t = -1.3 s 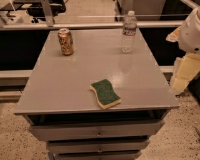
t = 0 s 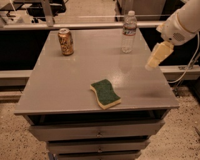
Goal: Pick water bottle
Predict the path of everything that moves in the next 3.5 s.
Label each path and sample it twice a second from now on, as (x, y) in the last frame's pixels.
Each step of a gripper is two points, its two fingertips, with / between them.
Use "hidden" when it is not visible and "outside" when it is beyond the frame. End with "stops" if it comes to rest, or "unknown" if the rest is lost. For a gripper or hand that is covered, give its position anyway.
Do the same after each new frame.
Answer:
clear plastic water bottle: (129, 32) (129, 32) (129, 32) (129, 32) (129, 32) (128, 32) (127, 32) (124, 29)
robot gripper: (148, 68)/(149, 61) (139, 57)/(141, 52) (131, 49)/(134, 43) (124, 45)/(128, 39) (117, 42)/(122, 37) (116, 40)/(122, 34) (119, 38)/(122, 34) (116, 36)/(119, 32)

